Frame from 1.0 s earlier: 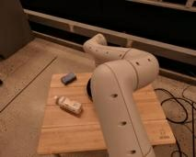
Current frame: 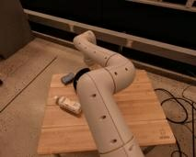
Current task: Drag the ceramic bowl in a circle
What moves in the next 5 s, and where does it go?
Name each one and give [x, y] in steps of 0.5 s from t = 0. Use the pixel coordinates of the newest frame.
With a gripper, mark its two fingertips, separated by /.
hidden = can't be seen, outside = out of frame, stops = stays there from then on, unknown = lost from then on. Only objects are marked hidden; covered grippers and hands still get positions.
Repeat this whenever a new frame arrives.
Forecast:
black ceramic bowl: [86, 81] [88, 83] [87, 85] [85, 87] [91, 86] [93, 84] [91, 86] [88, 88] [91, 89] [95, 84] [95, 79]
robot's right gripper: [95, 73]/[96, 73] [98, 74]/[99, 73] [91, 75]/[92, 75] [94, 79]/[95, 79] [102, 77]/[103, 76] [97, 72]/[98, 71] [87, 74]/[88, 73] [90, 80]/[91, 79] [103, 80]/[104, 80] [104, 75]/[105, 74] [103, 69]/[103, 69]

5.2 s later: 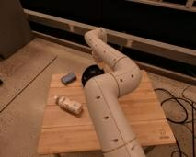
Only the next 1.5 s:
robot's right gripper: [101, 69]/[102, 68] [98, 71]/[103, 68] [94, 73]/[107, 65] [93, 73]/[107, 65]

